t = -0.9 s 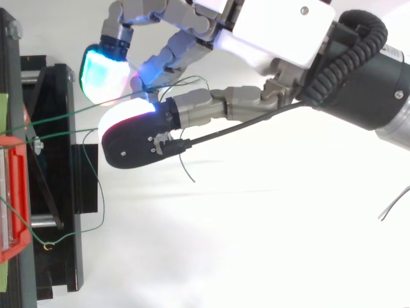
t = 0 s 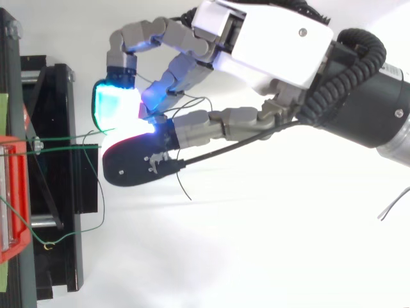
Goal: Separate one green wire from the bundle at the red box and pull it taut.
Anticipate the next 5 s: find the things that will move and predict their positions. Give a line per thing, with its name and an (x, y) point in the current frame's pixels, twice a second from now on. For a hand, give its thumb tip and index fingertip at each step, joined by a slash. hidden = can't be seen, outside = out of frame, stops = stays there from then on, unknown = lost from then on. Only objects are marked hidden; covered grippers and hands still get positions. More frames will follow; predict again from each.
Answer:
green wire: (113, 145) (115, 157) (117, 169) (119, 172) (120, 171) (126, 186) (136, 211) stops
looped green wire: (122, 127) (115, 139) (108, 152) (102, 156) (95, 156) (93, 160) (92, 167) (99, 169) (94, 171) (98, 169) (98, 168)
robot hand: (108, 141)/(115, 132) (104, 153)/(116, 148) (101, 165)/(116, 164) (105, 174)/(120, 174) (114, 182)/(128, 180) (133, 201)/(146, 199) (158, 227)/(171, 227) (168, 233)/(180, 232) stops

